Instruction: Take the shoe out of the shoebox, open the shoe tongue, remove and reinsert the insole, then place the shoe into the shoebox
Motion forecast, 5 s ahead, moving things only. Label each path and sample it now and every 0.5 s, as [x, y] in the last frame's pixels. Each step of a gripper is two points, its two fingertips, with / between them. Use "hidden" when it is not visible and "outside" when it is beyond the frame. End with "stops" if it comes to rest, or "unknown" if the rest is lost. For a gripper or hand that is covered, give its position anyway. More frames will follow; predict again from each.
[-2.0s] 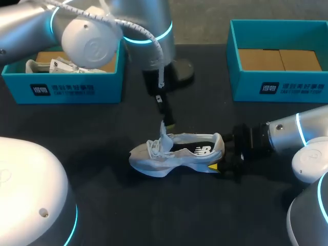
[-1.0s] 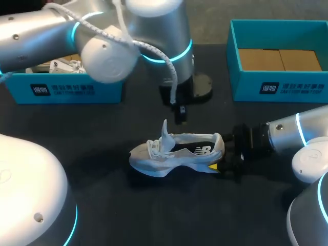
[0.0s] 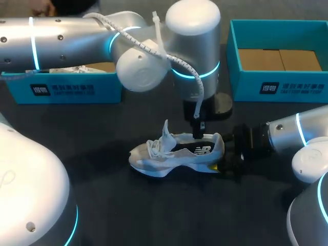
robot's left gripper: [198, 138]/[198, 138] [196, 144]/[196, 144] [195, 150]/[195, 151] [196, 156]/[196, 156] [195, 158]/[195, 162] [193, 156]/[193, 164] [190, 155]/[190, 158] [188, 155]/[188, 156] [184, 151]/[184, 152] [183, 149]/[183, 150] [182, 147]/[182, 148]

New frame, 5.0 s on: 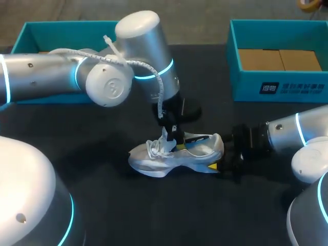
black and blue insole: [179, 148] [182, 147] [186, 148] [188, 150] stops
robot's left gripper: [182, 147]/[182, 148] [187, 144]/[187, 145] [193, 145]/[192, 148] [196, 143]/[195, 150] [194, 147]/[193, 157] [195, 151]/[195, 154] [194, 149]/[194, 149] [185, 150]/[185, 150] [187, 146]/[184, 164] [194, 148]/[193, 161] [198, 147]/[197, 160]

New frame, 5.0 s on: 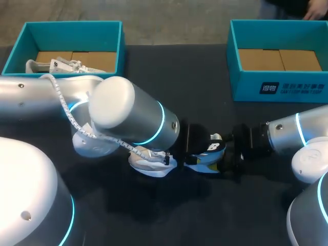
black and blue insole: [188, 150] [188, 150] [187, 149] [187, 147] [188, 144] [190, 140] [197, 135] [206, 129] [206, 126] [206, 125] [210, 120]
robot's left gripper: [198, 147]/[197, 160] [200, 145]/[200, 157] [200, 148]/[200, 153] [201, 148]/[201, 149] [198, 142]/[198, 143] [198, 133]/[198, 135] [207, 124]/[207, 126] [215, 119]/[215, 120] [215, 113]/[214, 114] [214, 113]/[214, 114] [219, 108]/[219, 109]

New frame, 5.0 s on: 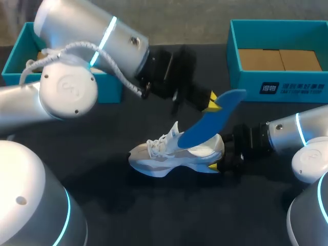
black and blue insole: [210, 120] [223, 105] [227, 91] [222, 82] [218, 82] [212, 77] [197, 70] [193, 72] stops
robot's left gripper: [219, 108]/[219, 109] [231, 88]/[231, 89] [231, 68]/[231, 68] [220, 53]/[220, 54] [219, 56]/[219, 56] [215, 46]/[214, 46] [196, 36]/[196, 35] [192, 38]/[192, 38] stops

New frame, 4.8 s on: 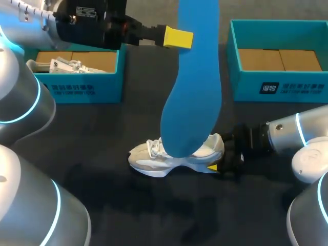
robot's right gripper: [209, 168]/[210, 146] [215, 164]/[216, 142] [220, 158]/[222, 136] [216, 158]/[219, 135] [217, 153]/[220, 130] [218, 153]/[220, 129] [217, 153]/[219, 129] [216, 153]/[217, 129] [207, 145]/[206, 121] [195, 143]/[194, 122] [190, 147]/[189, 128]

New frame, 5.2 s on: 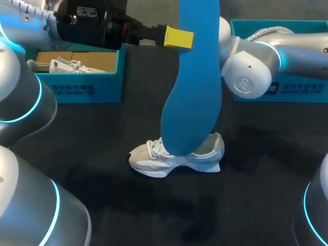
white and beige sneaker: [176, 154] [177, 154] [177, 153] [174, 146] [173, 136] [175, 133] [181, 136] [182, 140] stops
robot's right gripper: [191, 148]/[191, 130] [194, 144]/[194, 141] [193, 143]/[193, 142] [196, 140]/[197, 139] [186, 138]/[187, 138] [188, 140]/[189, 140] [192, 139]/[194, 139] [192, 143]/[193, 143] [184, 142]/[194, 143] [174, 133]/[199, 136] [179, 134]/[203, 138]

